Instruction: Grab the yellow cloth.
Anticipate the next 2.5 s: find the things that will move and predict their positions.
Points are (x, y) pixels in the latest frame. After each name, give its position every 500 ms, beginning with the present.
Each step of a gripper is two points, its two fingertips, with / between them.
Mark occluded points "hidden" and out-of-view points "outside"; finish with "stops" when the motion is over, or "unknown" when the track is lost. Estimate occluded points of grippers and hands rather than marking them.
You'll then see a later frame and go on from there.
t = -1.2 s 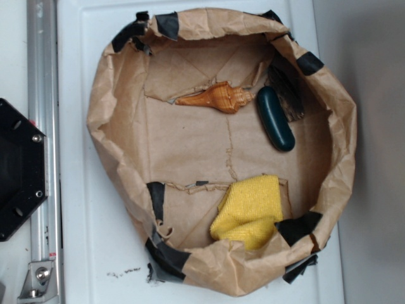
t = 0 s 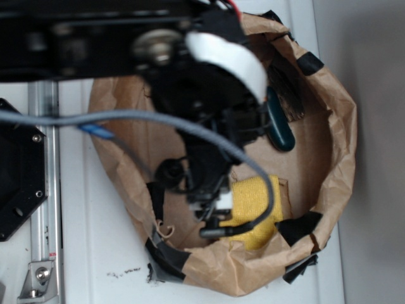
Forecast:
yellow cloth: (249, 213) (249, 222) (250, 232) (252, 234) (256, 206) (260, 178)
robot's right gripper: (221, 124)/(228, 194) (255, 164)/(251, 225) (265, 208)/(252, 266) (257, 215)/(247, 255) (253, 218)/(250, 236) (260, 150)/(259, 167)

